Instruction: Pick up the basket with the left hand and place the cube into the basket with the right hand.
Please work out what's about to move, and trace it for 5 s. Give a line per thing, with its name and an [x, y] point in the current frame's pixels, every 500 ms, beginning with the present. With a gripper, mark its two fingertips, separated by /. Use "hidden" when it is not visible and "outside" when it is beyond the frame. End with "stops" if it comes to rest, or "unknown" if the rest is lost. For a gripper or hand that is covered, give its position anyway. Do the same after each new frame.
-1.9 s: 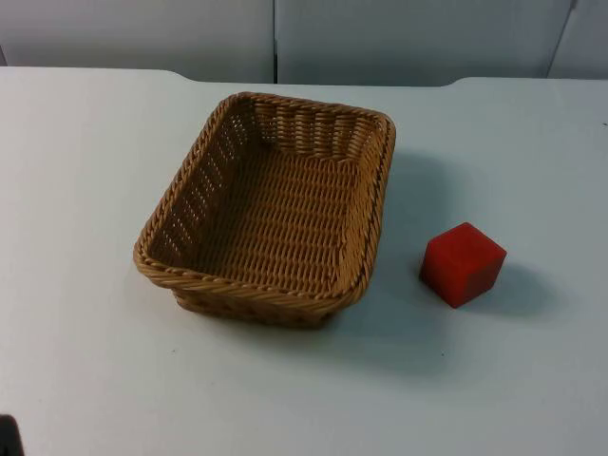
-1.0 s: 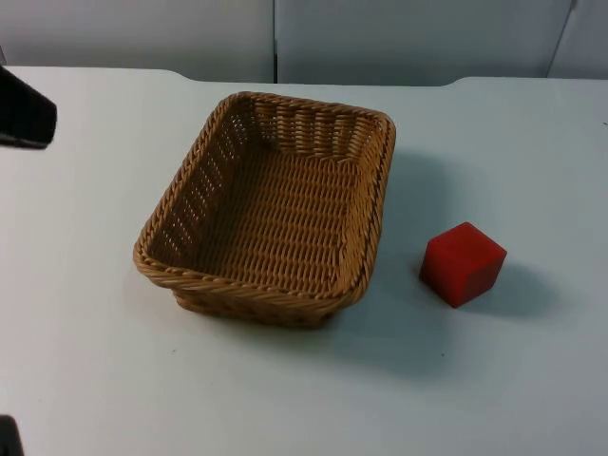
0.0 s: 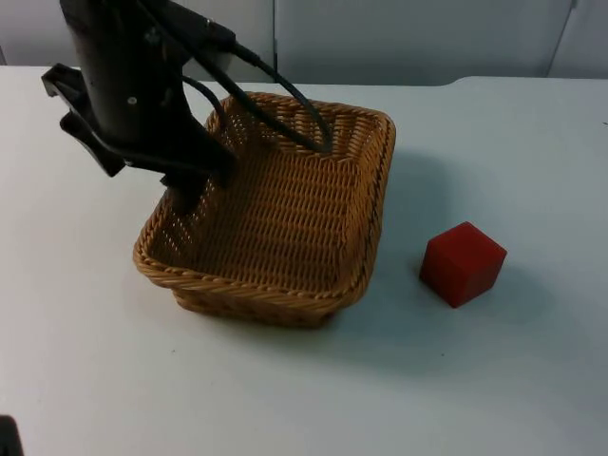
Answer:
brown wicker basket: [269, 210] [276, 210] [262, 146] [243, 107] [238, 109] stops
robot's left gripper: [128, 173]/[184, 204] [175, 218]/[197, 227] [189, 130]/[199, 128] [143, 78]/[154, 75] stops
robot's right gripper: outside outside outside outside outside outside [518, 191]/[577, 208] [471, 257]/[519, 238] [446, 248]/[490, 228] [447, 274]/[482, 260] [548, 92]/[590, 83]

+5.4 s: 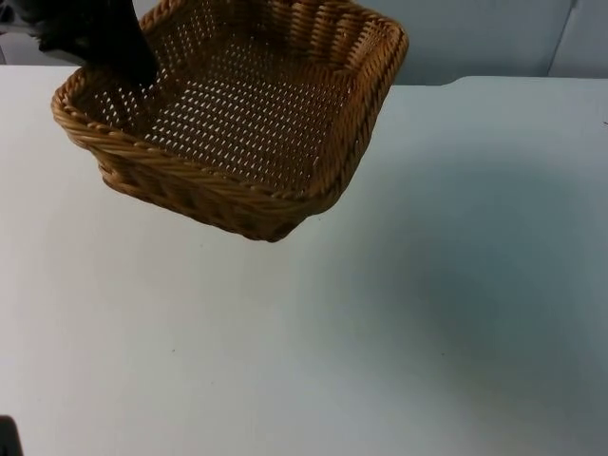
brown wicker basket: [237, 110] [237, 110] [235, 114] [231, 107] [228, 88] [250, 92] [268, 156] [268, 213] [267, 233] stops
red cube: hidden [295, 31] [305, 60] [313, 77] [306, 58] [329, 60] [337, 126] [334, 182] [333, 201] stops
robot's left gripper: [142, 78]/[153, 75] [142, 78]/[153, 75] [140, 80]/[151, 78] [140, 73]/[151, 70] [138, 54]/[149, 51] [159, 67]/[169, 64] [183, 145]/[193, 142] [184, 210]/[194, 207] [174, 243]/[203, 235] [159, 5]/[193, 1] outside
robot's right gripper: outside [279, 18]/[312, 22] [289, 9]/[347, 19] outside outside outside outside outside outside outside outside

